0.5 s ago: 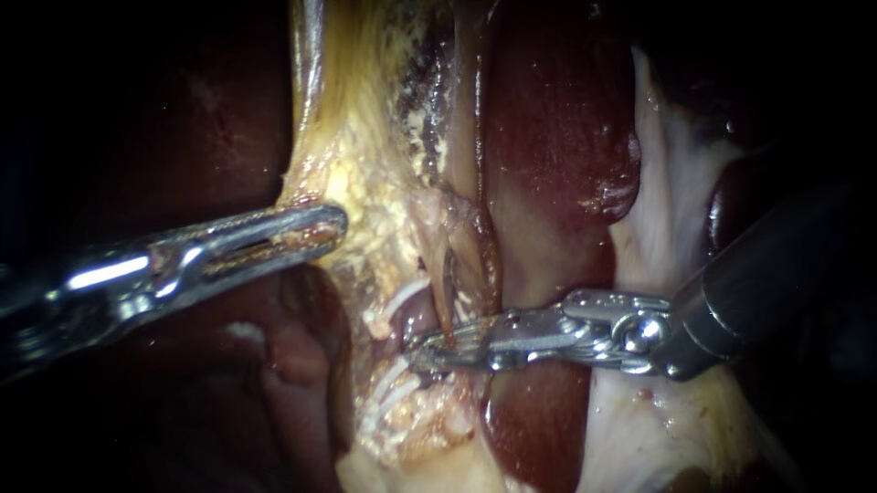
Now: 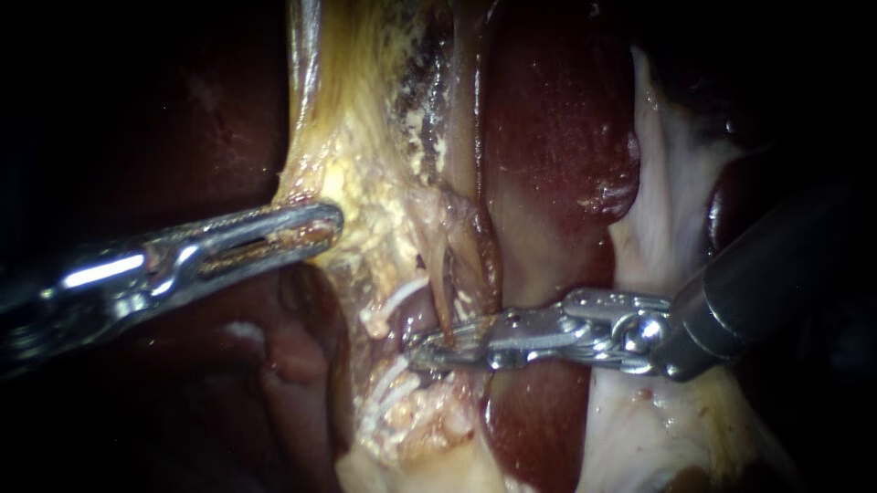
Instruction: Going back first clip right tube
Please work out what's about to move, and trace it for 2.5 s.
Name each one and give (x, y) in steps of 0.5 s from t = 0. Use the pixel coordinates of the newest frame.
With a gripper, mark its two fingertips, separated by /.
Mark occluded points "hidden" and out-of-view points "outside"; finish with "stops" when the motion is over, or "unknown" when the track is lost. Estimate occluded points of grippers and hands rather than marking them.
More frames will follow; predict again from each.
white surgical clip: (441, 355) (445, 357) (443, 360) (449, 360) (455, 359) (459, 359)
yellowish gallbladder tissue: (369, 144) (369, 144) (366, 142) (383, 140) (400, 138) (410, 137)
left gripper: (341, 214)/(336, 237) (341, 214)/(336, 237) (338, 212)/(333, 236) (366, 206)/(362, 228) (394, 201)/(391, 220) (411, 197)/(408, 215)
right gripper: (415, 348)/(410, 364) (466, 322)/(459, 392) (528, 252)/(525, 337) (531, 244)/(530, 333) (535, 235)/(535, 330) (537, 230)/(539, 327)

